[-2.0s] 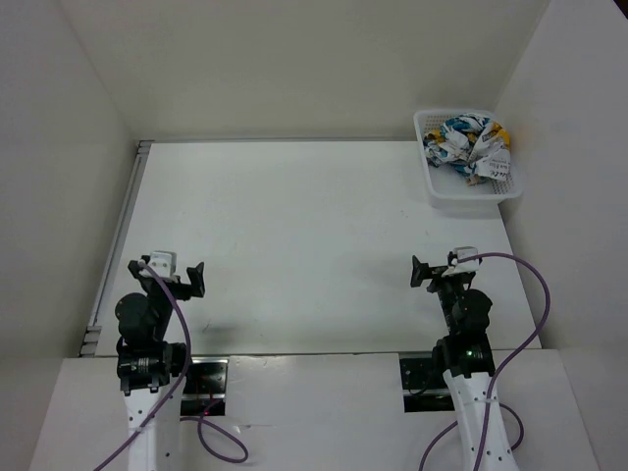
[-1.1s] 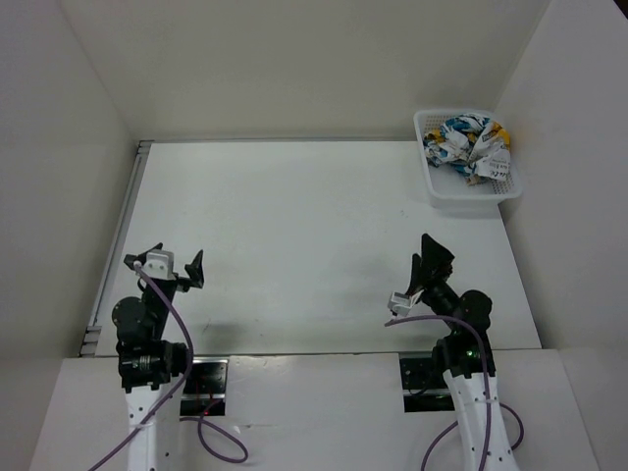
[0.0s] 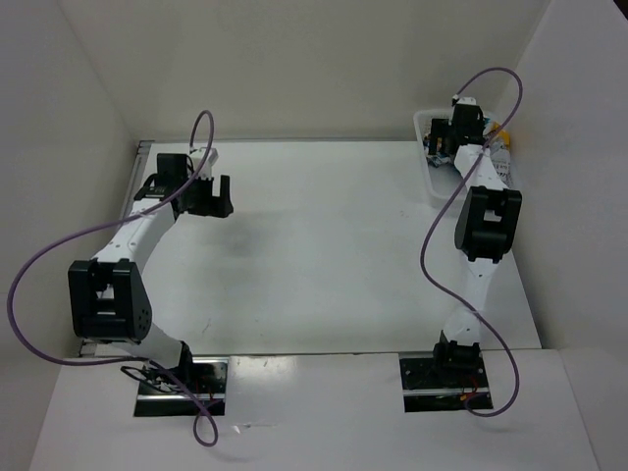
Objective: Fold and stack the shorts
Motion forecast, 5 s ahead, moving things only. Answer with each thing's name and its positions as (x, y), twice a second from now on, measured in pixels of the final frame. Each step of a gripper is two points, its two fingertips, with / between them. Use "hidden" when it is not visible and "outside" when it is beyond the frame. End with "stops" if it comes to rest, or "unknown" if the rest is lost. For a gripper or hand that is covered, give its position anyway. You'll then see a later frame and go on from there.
patterned shorts: (468, 147) (466, 144) (458, 124) (378, 83) (298, 203) (291, 213) (291, 213) (291, 212) (288, 208) (284, 178) (282, 184)
robot's left gripper: (205, 205)/(232, 209) (203, 212)/(230, 215) (189, 191)/(220, 195) (161, 182)/(196, 185) (175, 189)/(208, 194) (200, 231)/(229, 237) (202, 237)/(229, 240) (213, 229)/(237, 233) (241, 232)/(241, 232) (182, 153)/(182, 153) (170, 166)/(170, 166)
robot's right gripper: (436, 148)/(466, 149) (454, 145)/(455, 146) (455, 87)/(455, 87) (435, 2)/(435, 2) (365, 187)/(391, 183) (335, 210)/(353, 195) (309, 239)/(323, 226) (311, 242)/(321, 233) (315, 231)/(315, 231) (380, 147)/(380, 147) (383, 140)/(383, 140)

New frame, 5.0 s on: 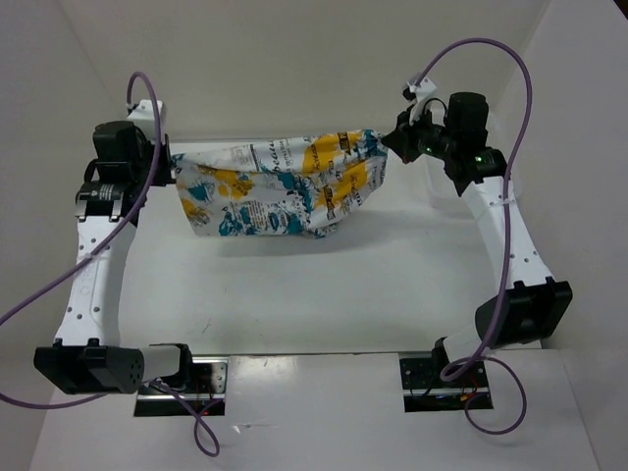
patterned shorts: (282, 184) (279, 151) (269, 153) (311, 217) (311, 215) (312, 216) (313, 217) (313, 217) (313, 217) (308, 200) (291, 148)
robot's left gripper: (168, 163)/(168, 163) (142, 102)/(142, 102) (160, 111)/(160, 111) (216, 255)/(217, 255) (220, 220)/(220, 220) (219, 236)/(229, 236) (221, 263)/(233, 261) (221, 268)/(233, 266) (225, 270)/(232, 269) (223, 222)/(223, 222) (175, 148)/(175, 148)
robot's right gripper: (383, 139)/(383, 139) (402, 70)/(402, 70) (389, 108)/(389, 108) (390, 225)/(390, 225) (389, 215)/(389, 215) (377, 204)/(396, 192) (386, 240)/(401, 233) (386, 244)/(399, 240) (385, 240)/(388, 240) (382, 187)/(382, 187) (383, 140)/(383, 140)

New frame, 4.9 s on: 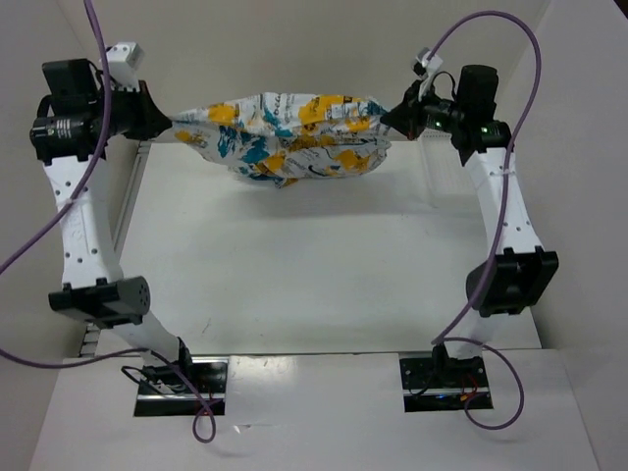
patterned shorts: (287, 136) (312, 222) (301, 220) (307, 209) (319, 202) (325, 206) (325, 208) (315, 214) (305, 219) (299, 226) (299, 226)
robot's left gripper: (172, 122)/(172, 122) (192, 260)/(192, 260) (191, 201)/(191, 201) (259, 135)/(259, 135) (286, 102)/(286, 102) (271, 134)/(292, 141) (234, 159)/(260, 163) (246, 197)/(260, 198) (237, 237)/(237, 237) (208, 248)/(224, 248) (221, 245)/(233, 244)
robot's right gripper: (382, 119)/(382, 119) (390, 269)/(390, 269) (385, 255)/(385, 255) (399, 223)/(399, 223) (411, 225)/(411, 225) (413, 214)/(431, 217) (406, 230)/(428, 227) (378, 264)/(396, 249) (379, 253)/(379, 253) (374, 263)/(382, 243) (375, 264)/(382, 244)

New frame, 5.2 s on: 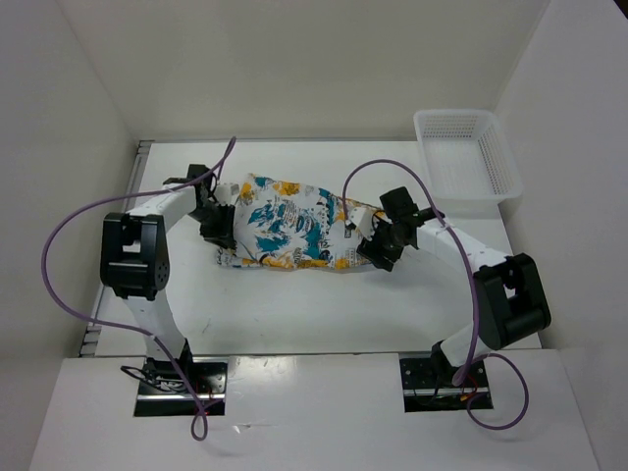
robot's left gripper: (228, 247)/(233, 247) (224, 246)/(234, 246) (223, 248)/(233, 249) (231, 246)/(231, 246) (214, 251)/(214, 251) (207, 273)/(215, 273) (221, 197)/(235, 201) (289, 218)/(301, 224) stops
robot's right gripper: (376, 267)/(384, 247) (375, 267)/(383, 248) (374, 267)/(382, 248) (374, 267)/(381, 248) (374, 266)/(381, 248) (385, 229)/(400, 217) (379, 251)/(398, 254) (386, 248)/(391, 250) (378, 244)/(389, 248) (369, 253)/(385, 262) (378, 248)/(378, 248)

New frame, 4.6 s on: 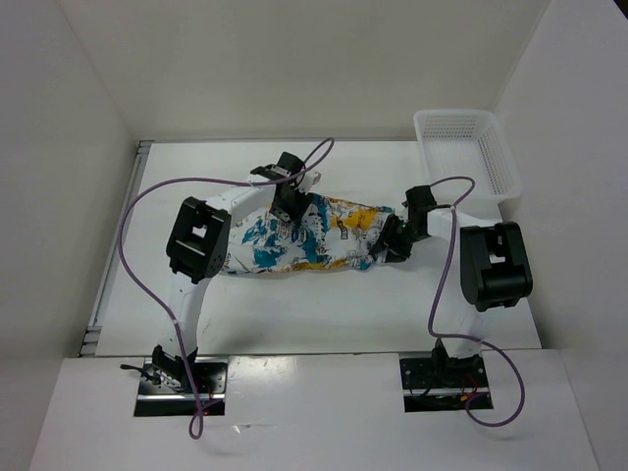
patterned shorts: (297, 233) (314, 230) (332, 228) (343, 229) (339, 233) (329, 235) (324, 236) (322, 236) stops
robot's left gripper: (287, 222)/(299, 228) (288, 222)/(299, 228) (284, 205)/(302, 215) (285, 221)/(302, 230) (296, 225)/(298, 226) (294, 225)/(295, 225) (259, 209)/(275, 212) (276, 208)/(292, 211) (287, 222)/(296, 224) (290, 214)/(290, 214) (281, 224)/(281, 224)
robot's right gripper: (370, 254)/(380, 261) (382, 235)/(382, 235) (415, 195)/(415, 195) (425, 179)/(425, 179) (356, 196)/(356, 196) (302, 224)/(302, 224) (290, 240)/(294, 222) (303, 259)/(307, 240) (306, 255)/(311, 239) (311, 248)/(311, 248) (319, 263)/(319, 263)

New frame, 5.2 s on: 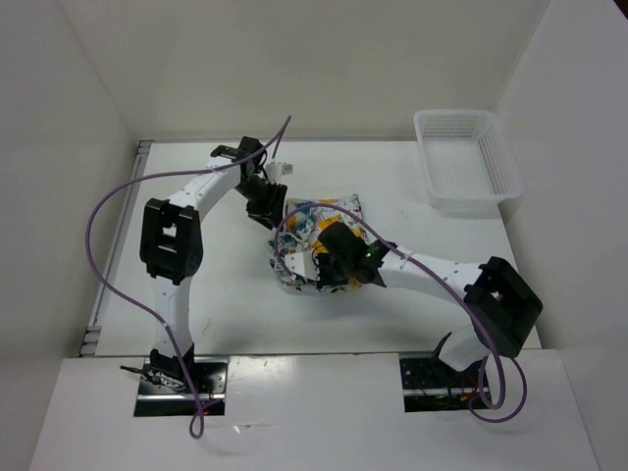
patterned shorts: (320, 243) (320, 243) (326, 241) (334, 239) (332, 239) (332, 239) (332, 239) (327, 239) (323, 241) stops
robot's left gripper: (273, 228)/(282, 230) (267, 250)/(279, 250) (284, 233)/(284, 233) (314, 194)/(314, 194) (281, 195)/(302, 201) (308, 198)/(328, 209) (309, 215)/(310, 216) (298, 215)/(298, 215) (281, 219)/(291, 222) (275, 211)/(296, 219) (276, 246)/(291, 250)
robot's right gripper: (322, 274)/(322, 274) (323, 276)/(323, 275) (323, 270)/(323, 270) (324, 264)/(324, 254) (319, 243)/(326, 221) (360, 258)/(376, 243) (350, 276)/(363, 261) (365, 269)/(365, 269) (356, 278)/(363, 261) (354, 205)/(373, 192) (355, 199)/(373, 197)

